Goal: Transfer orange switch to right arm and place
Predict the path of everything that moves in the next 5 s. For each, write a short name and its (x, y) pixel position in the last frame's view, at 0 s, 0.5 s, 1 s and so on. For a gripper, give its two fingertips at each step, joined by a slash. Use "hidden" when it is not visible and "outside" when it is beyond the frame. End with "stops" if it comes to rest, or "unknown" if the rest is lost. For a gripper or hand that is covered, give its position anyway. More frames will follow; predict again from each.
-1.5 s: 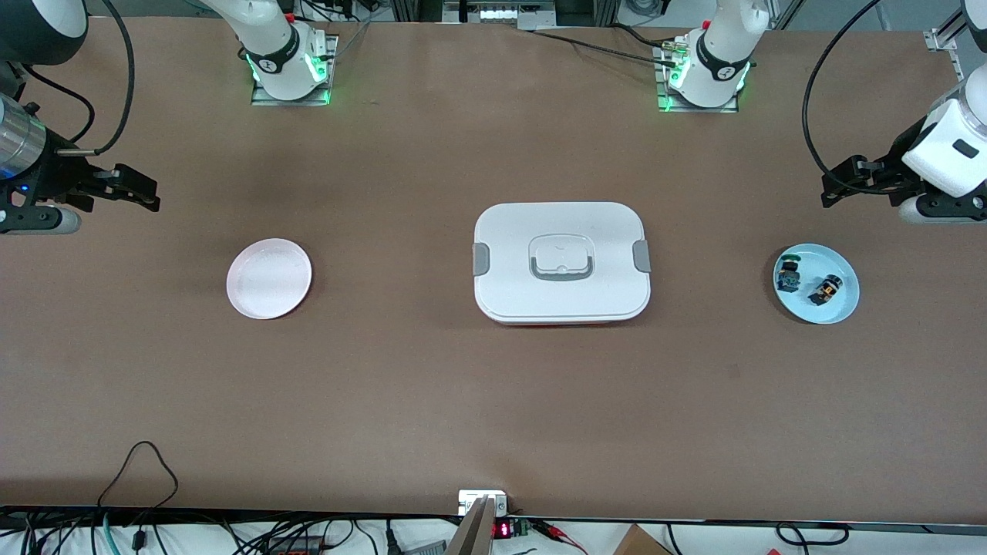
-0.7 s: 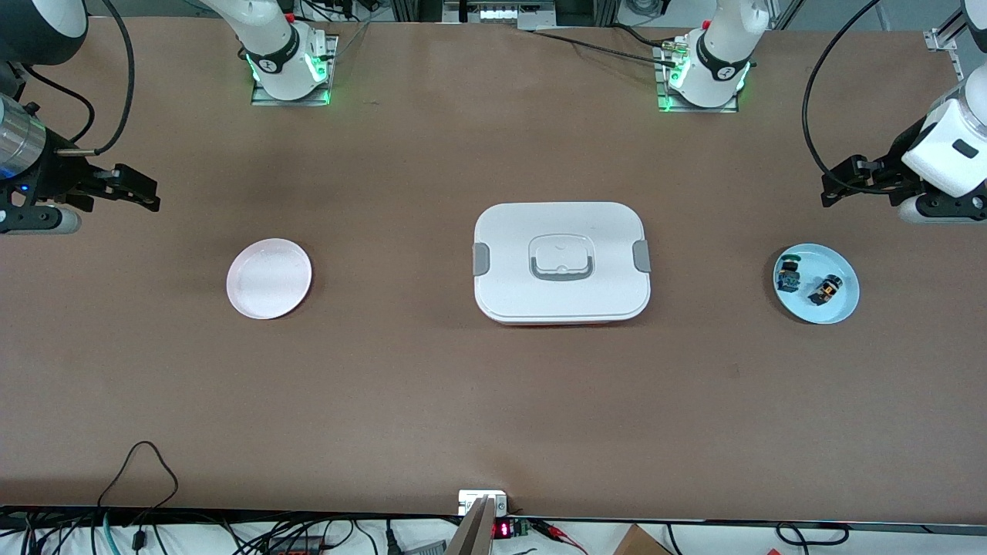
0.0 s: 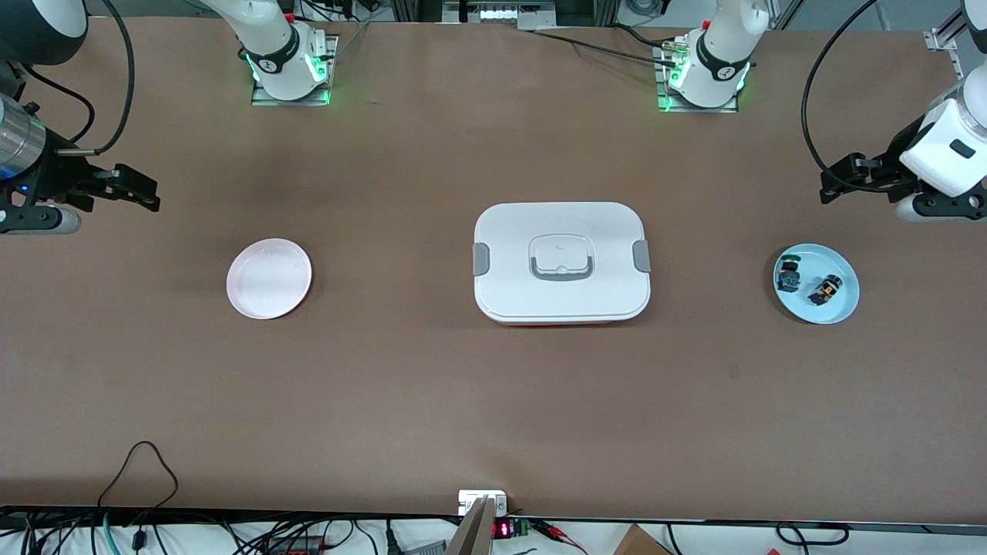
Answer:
robot's left gripper: (824, 198)/(886, 197) (824, 197)/(886, 197) (816, 211)/(877, 210) (826, 230)/(883, 225) (847, 247)/(895, 228) (844, 286)/(880, 262) (843, 307)/(873, 284) (827, 308)/(855, 286) (821, 304)/(847, 282) (811, 301)/(835, 280) (812, 301)/(832, 284)

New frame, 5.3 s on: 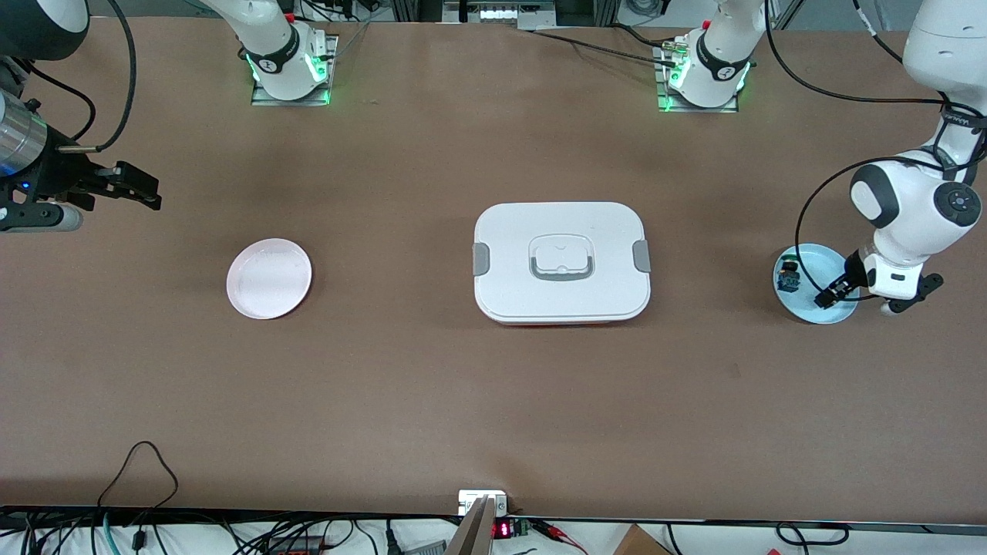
orange and black switch: (830, 293) (856, 290) (837, 280) (773, 267) (720, 253) (669, 241) (613, 235) (554, 229) (512, 223) (473, 217) (464, 216)
robot's left gripper: (820, 304)/(842, 290) (847, 296)/(877, 287) (834, 284)/(868, 279) (763, 269)/(799, 274) (705, 250)/(737, 269) (663, 223)/(676, 259) (608, 211)/(606, 252) (541, 208)/(535, 250) (507, 202)/(504, 246) (461, 196)/(462, 240) (455, 196)/(457, 240)
robot's right gripper: (95, 206)/(156, 205) (95, 205)/(157, 205) (96, 206)/(157, 205) (119, 207)/(176, 204) (191, 206)/(239, 196) (273, 206)/(305, 192) (332, 201)/(347, 189) (366, 204)/(369, 200) (394, 217)/(393, 212) (440, 209)/(435, 205) (456, 219)/(451, 209)

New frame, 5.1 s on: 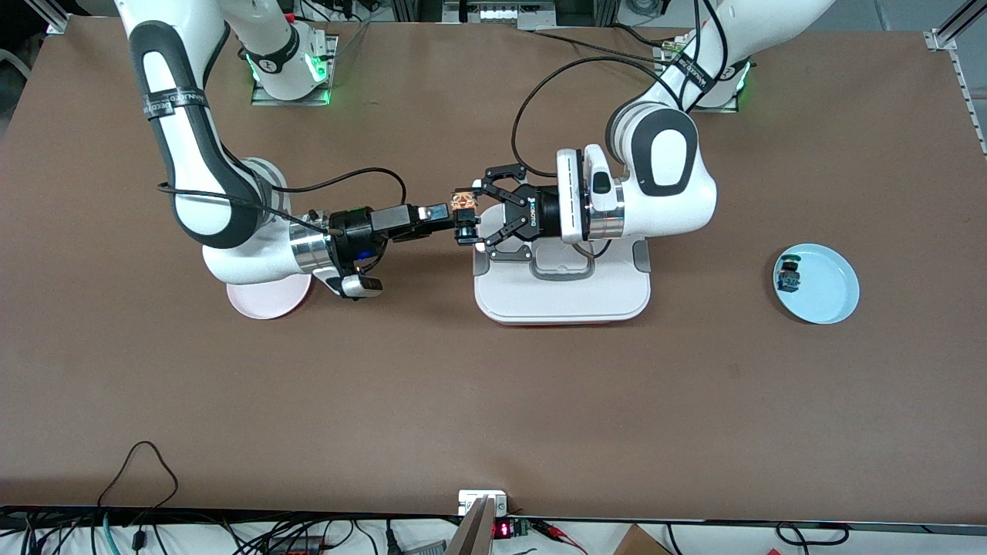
orange and black switch: (464, 216) (464, 217) (464, 217) (464, 217) (464, 217) (464, 217) (462, 219) (444, 227) (404, 232) (357, 226) (299, 222)
robot's left gripper: (455, 196)/(457, 240) (456, 197)/(458, 241) (456, 198)/(459, 242) (456, 198)/(459, 242) (456, 197)/(459, 243) (461, 191)/(464, 249) (491, 192)/(491, 253) (549, 194)/(541, 253) (571, 198)/(565, 253) (596, 197)/(596, 245) (652, 184)/(667, 227)
robot's right gripper: (457, 220)/(453, 210) (466, 224)/(459, 215) (473, 224)/(468, 215) (479, 222)/(476, 218) (479, 222)/(477, 217) (479, 221)/(477, 217) (477, 223)/(474, 219) (459, 233)/(456, 229) (413, 238)/(413, 234) (365, 232)/(370, 226) (298, 228)/(306, 218)

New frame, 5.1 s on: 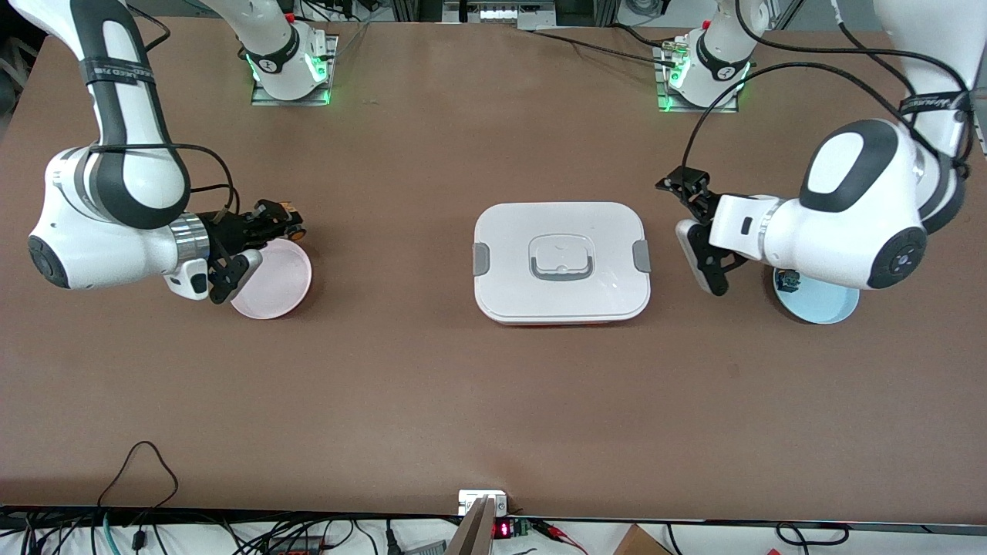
orange and black switch: (290, 222) (242, 251) (244, 276) (253, 280) (261, 278) (268, 276) stops
robot's left gripper: (661, 185)/(680, 226) (721, 196)/(769, 219) (805, 197)/(869, 204) (795, 202)/(858, 205) (795, 202)/(859, 205) (785, 201)/(847, 205) (782, 200)/(843, 205) (782, 200)/(843, 205) (783, 200)/(844, 205) (785, 201)/(846, 205) (790, 215)/(851, 219)
robot's right gripper: (289, 229)/(297, 218) (239, 262)/(247, 248) (241, 286)/(246, 271) (247, 292)/(250, 277) (259, 291)/(261, 277) (266, 288)/(267, 274) (269, 288)/(271, 267) (258, 297)/(263, 258) (235, 298)/(243, 254) (214, 303)/(235, 256) (195, 280)/(238, 245)

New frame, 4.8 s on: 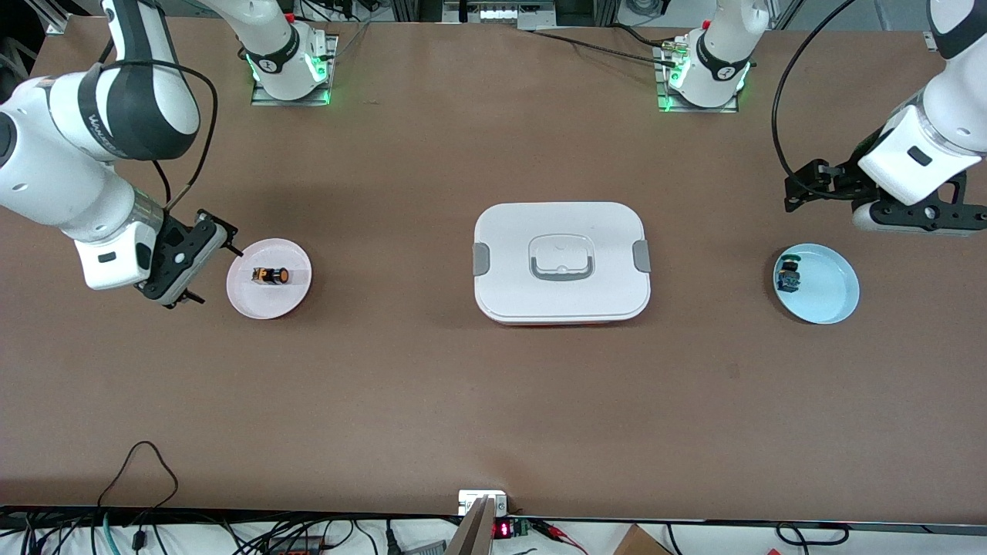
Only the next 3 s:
robot's left gripper: (788, 206)/(849, 210) (797, 222)/(860, 225) (797, 198)/(860, 202) stops
robot's right gripper: (201, 299)/(236, 256) (192, 244)/(241, 225) (143, 233)/(193, 227) (80, 223)/(140, 223) (75, 224)/(135, 225) (78, 213)/(137, 214) (70, 199)/(129, 201)

